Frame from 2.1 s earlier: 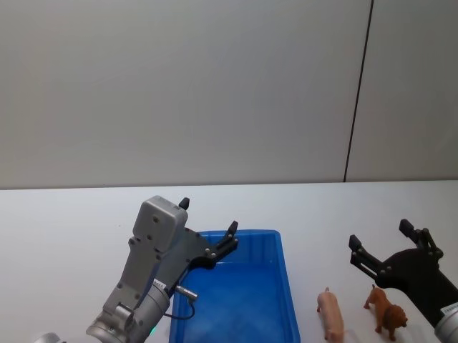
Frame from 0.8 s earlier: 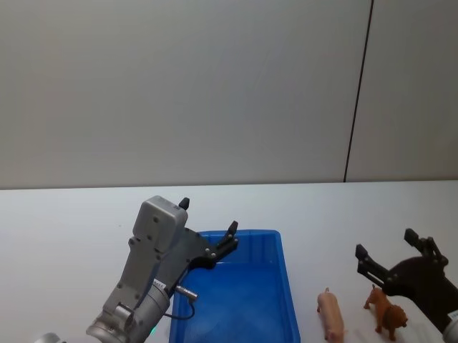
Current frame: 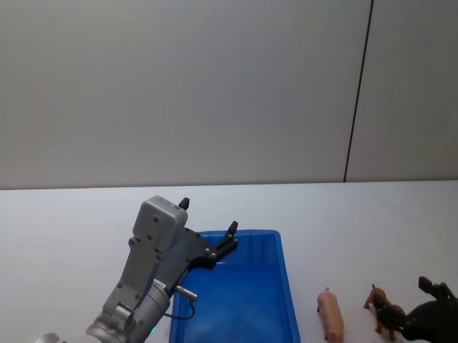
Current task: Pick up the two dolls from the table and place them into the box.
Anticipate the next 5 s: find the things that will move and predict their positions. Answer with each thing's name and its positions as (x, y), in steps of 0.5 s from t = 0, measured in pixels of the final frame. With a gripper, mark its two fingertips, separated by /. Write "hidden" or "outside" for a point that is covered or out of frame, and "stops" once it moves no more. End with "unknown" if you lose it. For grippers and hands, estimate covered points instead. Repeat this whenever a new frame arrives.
brown toy lion: (386, 312) (386, 312) (384, 312) (370, 280) (348, 261) (291, 292) (237, 318) (223, 319) stops
robot's right gripper: (376, 300)/(419, 283) (372, 320)/(412, 304) (374, 322)/(396, 313) (373, 303)/(391, 295) (344, 261)/(363, 251) (284, 253)/(301, 242) (248, 271)/(277, 250) (269, 272)/(306, 246) (308, 281)/(346, 258) (327, 310)/(365, 290) (326, 328)/(359, 312)

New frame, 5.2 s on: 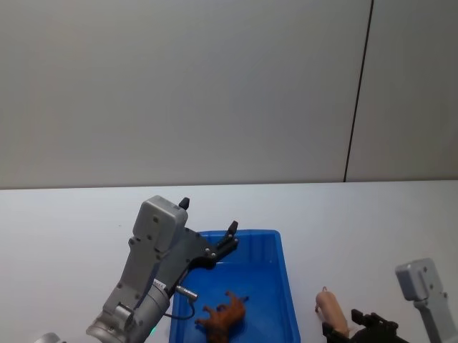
pink toy pig: (333, 315) (324, 289) (315, 262) (292, 265) (258, 306) (252, 322) (250, 329) stops
robot's left gripper: (186, 199)/(232, 222) (186, 199)/(232, 222) (186, 199)/(232, 222) (186, 199)/(232, 222) (186, 199)/(232, 222) (186, 199)/(232, 222) (186, 199)/(232, 222) (164, 207)/(211, 229) (120, 242)/(170, 258) (99, 283)/(150, 291) (91, 315)/(141, 321)
robot's right gripper: (325, 328)/(353, 315) (329, 322)/(343, 316) (324, 289)/(339, 283) (286, 253)/(301, 245) (249, 267)/(277, 250) (260, 270)/(296, 246) (296, 273)/(333, 250) (309, 275)/(346, 252) (312, 276)/(349, 253) stops

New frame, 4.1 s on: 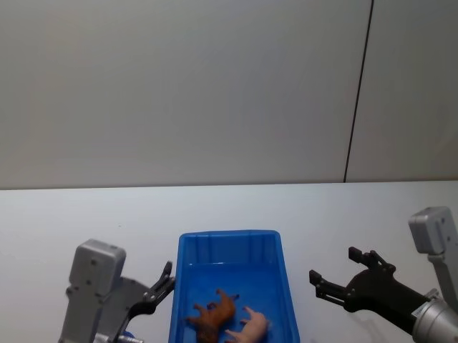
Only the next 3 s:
blue toy figure: (120, 341) (120, 341) (120, 341) (120, 341) (120, 329) (140, 287) (196, 291)
robot's left gripper: (113, 252)/(164, 266) (96, 290)/(147, 298) (91, 319)/(141, 326) (98, 333)/(142, 340) (107, 326)/(133, 331) (129, 274)/(150, 280) (180, 234)/(209, 246)

